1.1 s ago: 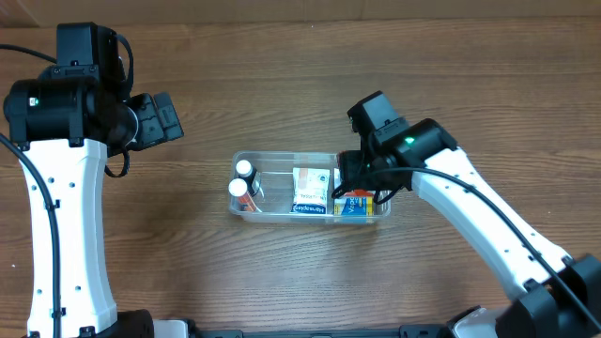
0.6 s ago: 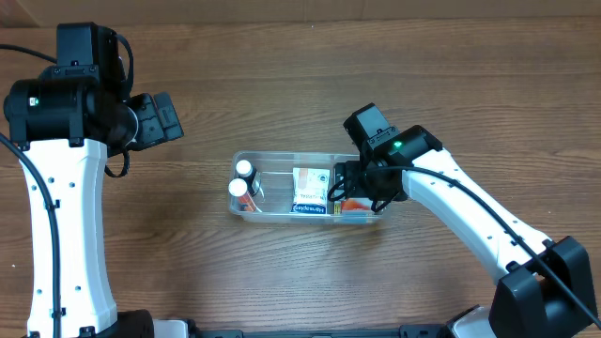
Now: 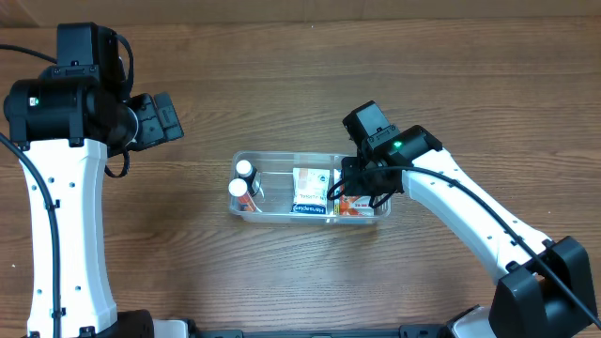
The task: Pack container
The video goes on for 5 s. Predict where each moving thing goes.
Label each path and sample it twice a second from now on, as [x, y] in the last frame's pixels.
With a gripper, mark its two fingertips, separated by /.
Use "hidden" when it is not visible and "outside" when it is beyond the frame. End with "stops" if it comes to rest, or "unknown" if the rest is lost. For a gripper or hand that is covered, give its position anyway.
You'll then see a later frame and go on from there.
robot's left gripper: [117, 148]/[172, 126] [117, 148]/[172, 126] [117, 148]/[172, 126] [119, 124]/[175, 108] [127, 158]/[184, 147] [128, 231]/[185, 220] stops
robot's right gripper: [357, 185]/[357, 185] [351, 190]/[356, 190] [346, 163]/[364, 162] [435, 80]/[485, 99] [439, 124]/[488, 145] [421, 193]/[471, 206] [419, 194]/[468, 206] [429, 199]/[471, 210] [420, 204]/[469, 201] stops

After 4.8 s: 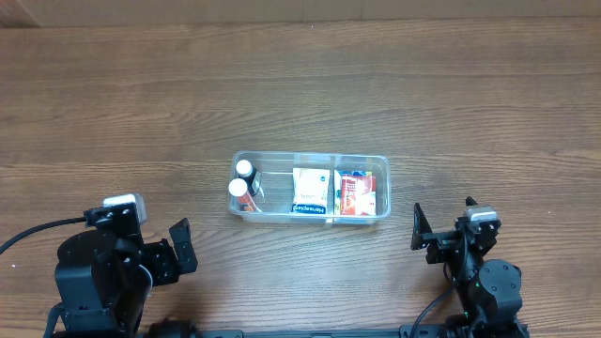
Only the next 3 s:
robot's left gripper: [129, 233]/[186, 222] [139, 226]/[194, 221] [158, 203]/[205, 197] stops

